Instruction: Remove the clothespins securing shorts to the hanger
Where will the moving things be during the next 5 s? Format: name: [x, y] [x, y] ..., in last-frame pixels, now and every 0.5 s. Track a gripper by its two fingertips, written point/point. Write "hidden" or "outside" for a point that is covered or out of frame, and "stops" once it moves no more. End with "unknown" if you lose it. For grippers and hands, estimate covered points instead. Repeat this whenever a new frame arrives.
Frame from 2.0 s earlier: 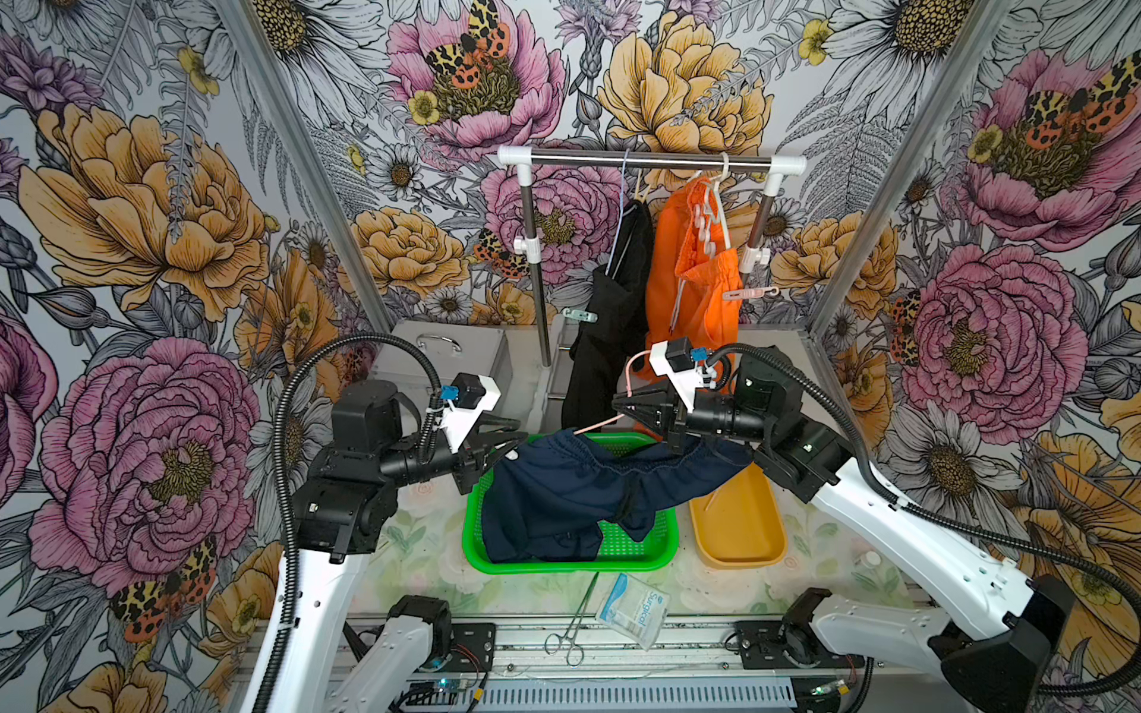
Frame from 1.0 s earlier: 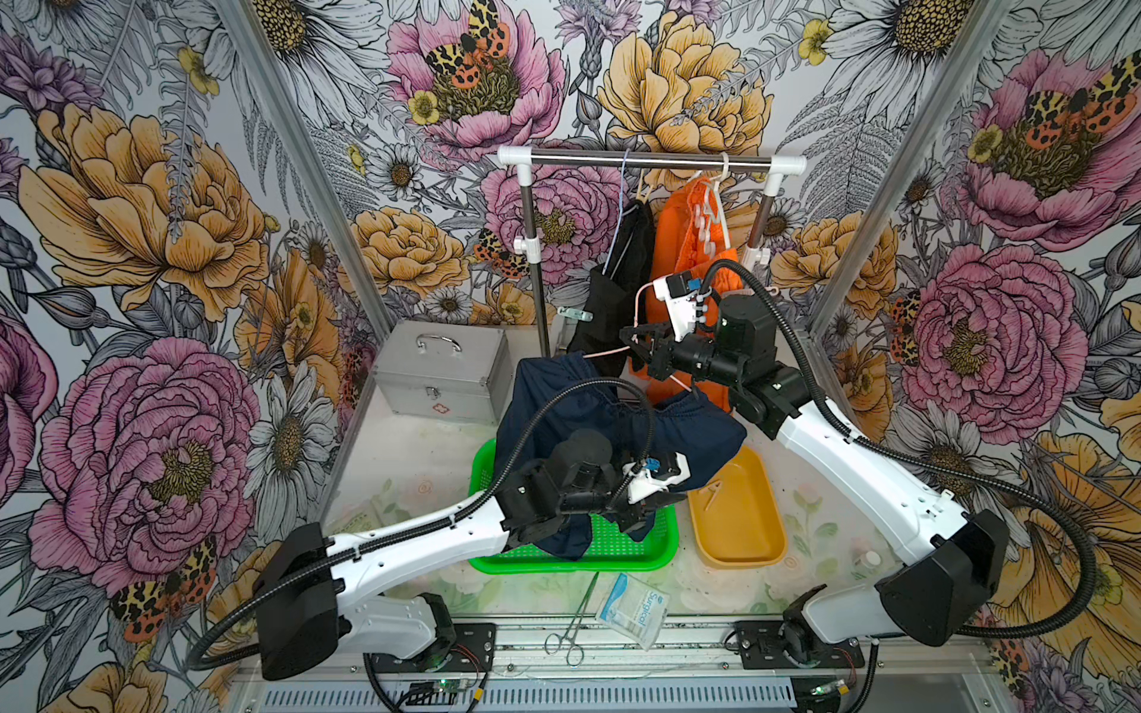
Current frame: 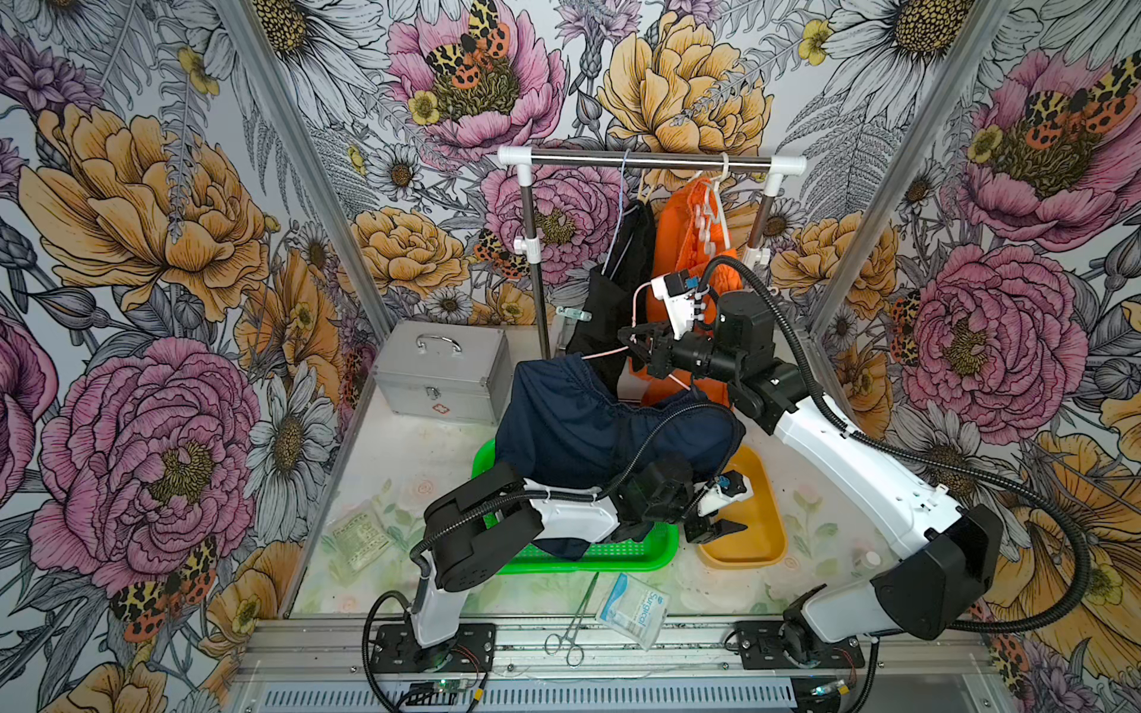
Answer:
navy shorts: [601, 444] [601, 444] [601, 451] [601, 476] [600, 485] [595, 487] [590, 485] [583, 479] [579, 470] stops
pink hanger: [635, 362] [635, 362] [632, 367] [610, 393] [602, 412] [595, 417] [582, 423] [559, 427] [549, 417] [548, 414] [549, 426]
left gripper: [747, 520]/[747, 529] [752, 499]/[759, 538] [671, 478]/[687, 512] [572, 411]/[587, 425] [585, 417]/[592, 432] [590, 417]/[592, 426] [573, 427]/[574, 434] [541, 432]/[543, 439] [531, 424]/[532, 431] [529, 424]/[530, 431] [526, 436]/[528, 443]
right gripper: [619, 330]/[619, 337] [619, 330]/[619, 337] [615, 336]/[615, 343] [591, 368]/[591, 376] [586, 389]/[586, 397] [581, 396]/[581, 403] [591, 390]/[587, 403] [622, 376]/[613, 395] [624, 378]/[617, 397] [617, 377]/[611, 392] [632, 373]/[628, 383]

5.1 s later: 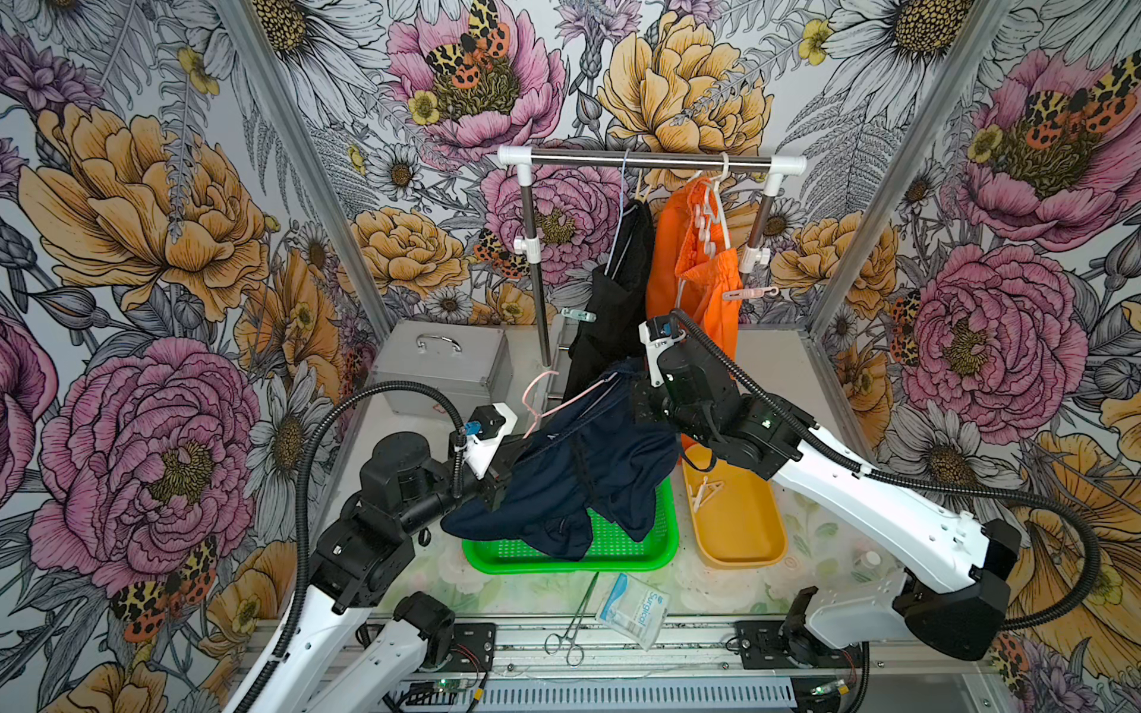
navy shorts: [576, 471] [576, 478] [575, 480] [570, 481] [559, 486] [563, 479] [570, 472] [567, 485] [567, 501] [567, 508] [567, 510]
pink hanger: [549, 428] [542, 438] [540, 426] [528, 390] [510, 364] [493, 343] [489, 339] [472, 349] [463, 368] stops
left gripper: [526, 438]/[528, 446] [519, 451]/[522, 458] [518, 438]/[522, 445] [507, 409]/[512, 414] [494, 392]/[499, 397] [482, 374]/[487, 380] [478, 371]/[484, 376] [462, 378]/[469, 381] [450, 392]/[457, 395] [444, 398]/[451, 401] [446, 385]/[453, 389]
right gripper: [635, 373]/[631, 381] [658, 376]/[654, 385] [653, 385]/[650, 394] [623, 394]/[619, 403] [582, 395]/[578, 402] [571, 378]/[567, 385] [583, 361]/[579, 370] [549, 396]/[546, 405] [548, 446]/[544, 454] [558, 481]/[554, 489] [570, 478]/[562, 490]

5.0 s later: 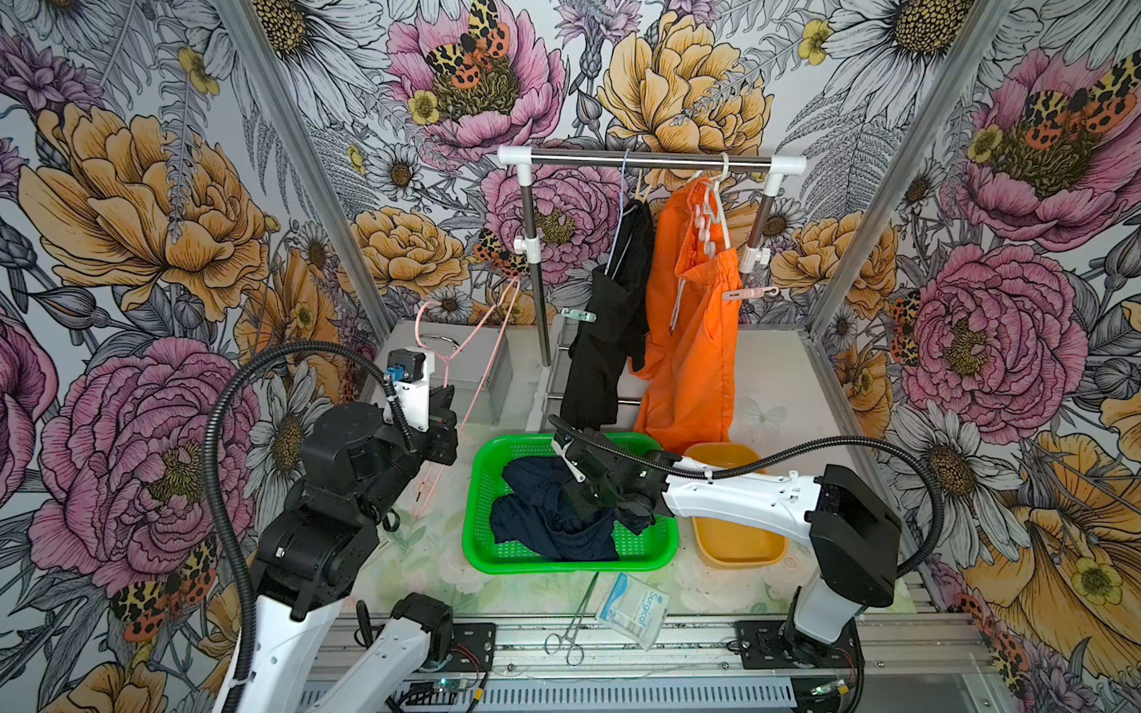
pink hanger: [462, 371] [484, 333] [524, 283] [547, 246] [548, 242] [546, 246] [540, 255] stops
left gripper: [446, 385]/[453, 389] [473, 329]/[480, 333] [514, 275]/[521, 278] [543, 235]/[551, 238] [548, 224]/[559, 227] [542, 226]/[562, 230] [535, 238]/[557, 242] [546, 248]/[569, 252] [581, 250]/[604, 255] [608, 253]/[630, 258] [607, 244]/[624, 249]
right gripper: [570, 478]/[562, 490] [593, 462]/[578, 477] [610, 453]/[592, 467] [616, 449]/[596, 460] [616, 448]/[594, 458] [617, 444]/[595, 453] [621, 435]/[600, 439] [631, 427]/[609, 430] stops

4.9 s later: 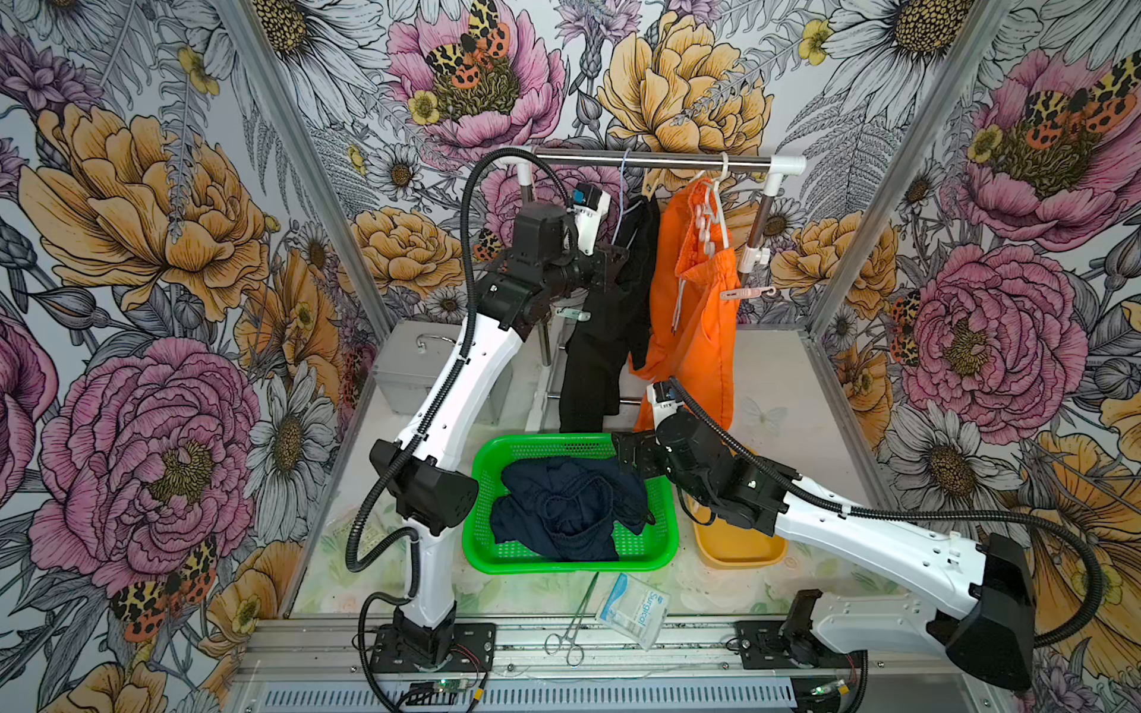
black shorts: [610, 316] [610, 317] [610, 314] [607, 314] [606, 314] [606, 313] [606, 309] [606, 307] [595, 317] [587, 329] [577, 331]
light blue hanger: [617, 230] [619, 230] [617, 228] [619, 227] [620, 226] [620, 226] [616, 222] [615, 219] [603, 231] [589, 252] [566, 266]
yellow clothespin: [647, 184] [638, 184] [647, 178] [657, 181] [664, 181] [663, 180] [658, 174] [658, 171] [650, 180] [634, 202] [625, 201]
mint green clothespin: [574, 316] [588, 319] [576, 316] [568, 312] [564, 309] [563, 308] [562, 305] [559, 306] [547, 322] [534, 348] [501, 375]
left gripper: [608, 246]/[626, 251] [603, 237]/[615, 241] [604, 246]/[611, 250] [606, 241]/[613, 244] [606, 239]/[613, 242] [606, 239]/[613, 242] [603, 237]/[610, 241] [600, 239]/[607, 242] [589, 255]/[596, 258] [576, 282]/[584, 285] [549, 298]/[555, 302]
right gripper: [633, 431]/[611, 435] [640, 426]/[619, 428] [642, 424]/[620, 426] [638, 427]/[617, 430] [636, 428]/[615, 431] [643, 429]/[621, 433] [661, 428]/[638, 427] [663, 429]/[640, 428] [665, 429]/[642, 427] [669, 428]/[646, 425] [680, 423]/[657, 418]

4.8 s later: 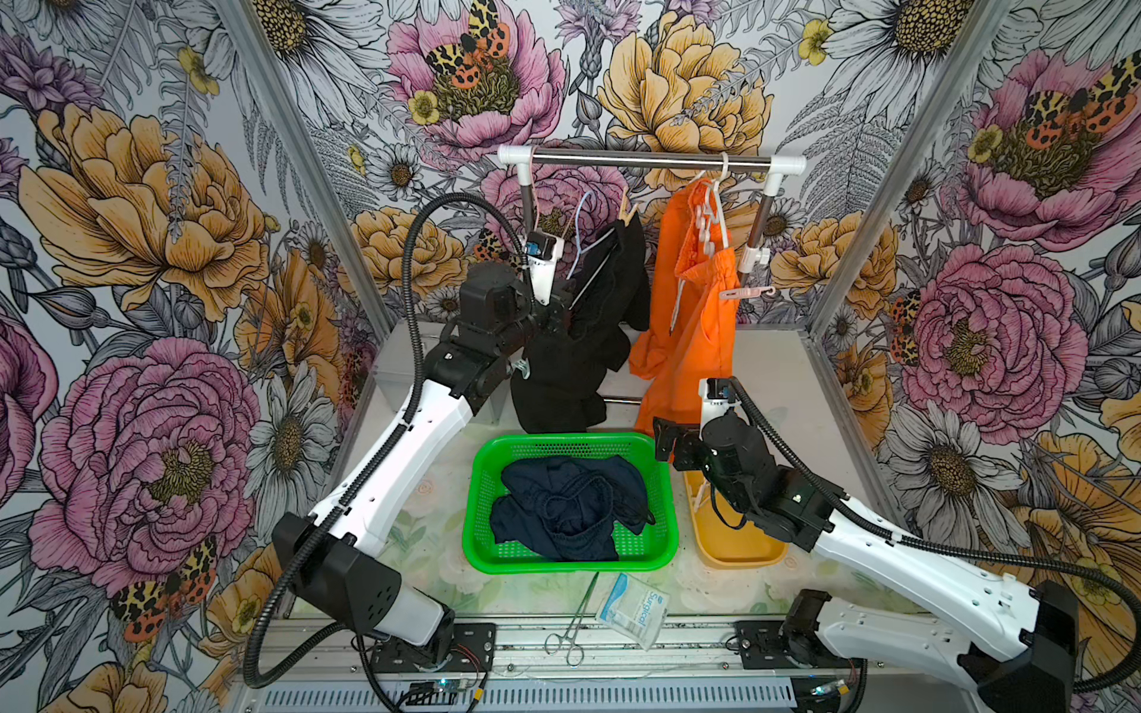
black shorts: [579, 333] [574, 328] [567, 328] [562, 367] [541, 409] [536, 442] [538, 463] [540, 470] [557, 468] [571, 467] [571, 469]
light blue hanger: [578, 262] [549, 271] [519, 276] [507, 304] [497, 353] [504, 395] [510, 420] [519, 422] [549, 402] [572, 389] [563, 398]
yellow clothespin: [626, 209] [624, 191] [622, 168] [620, 196] [615, 258] [630, 316] [640, 352] [644, 363] [659, 362] [670, 363] [669, 367]
mint green clothespin: [519, 365] [474, 389] [429, 412] [413, 436] [398, 474] [388, 497] [377, 517] [381, 515] [421, 472] [452, 439] [446, 450]
left gripper: [562, 298]/[569, 301] [529, 298]/[535, 303] [497, 296]/[503, 304] [489, 321]/[494, 329] [480, 368]/[485, 375] [481, 405]/[485, 412] [482, 430]/[486, 437] [492, 433]/[495, 440] [528, 409]/[530, 416] [554, 392]/[556, 399] [546, 402]/[547, 409]
right gripper: [678, 424]/[654, 419] [684, 422]/[660, 416] [691, 418]/[666, 410] [699, 412]/[672, 401] [706, 413]/[678, 399] [709, 412]/[680, 398] [711, 412]/[683, 397] [718, 406]/[696, 402] [731, 391]/[724, 415] [737, 378]/[741, 423] [715, 370]/[709, 414]

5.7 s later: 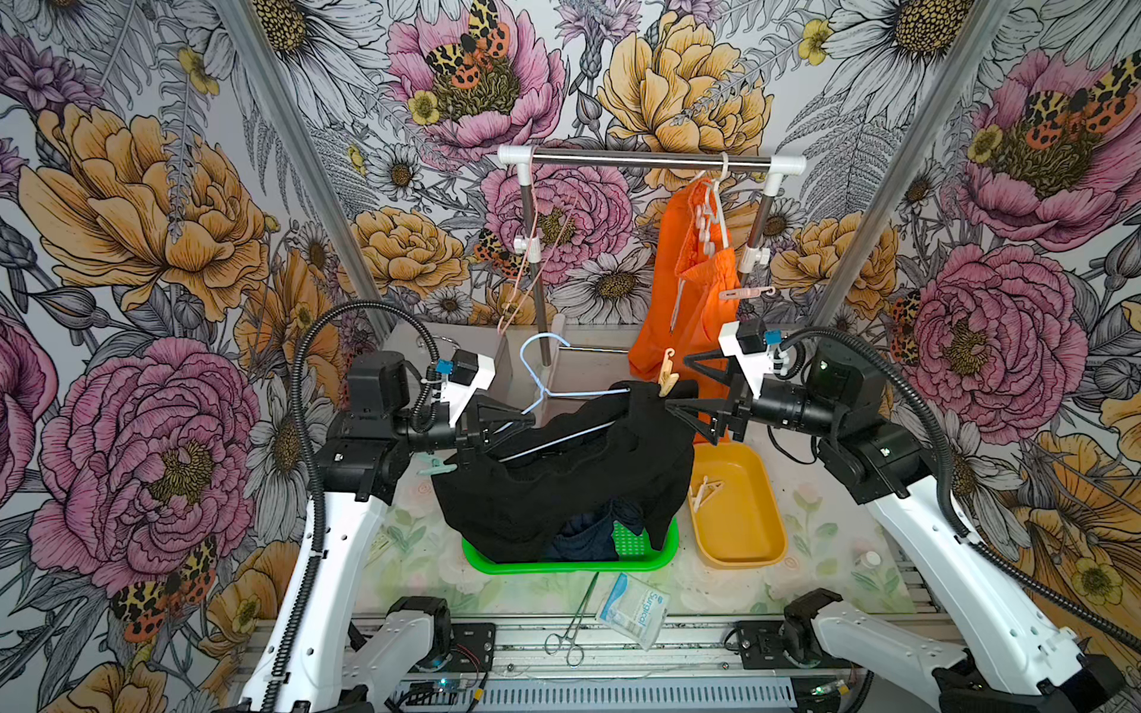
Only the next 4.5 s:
right gripper: [685, 358]/[665, 403] [670, 349]/[656, 391] [661, 350]/[651, 390] [657, 355]/[650, 389] [659, 359]/[653, 389] [656, 363]/[653, 384] [655, 367]/[653, 382] [655, 368]/[653, 380] [663, 357]/[661, 367] [672, 344]/[670, 353]

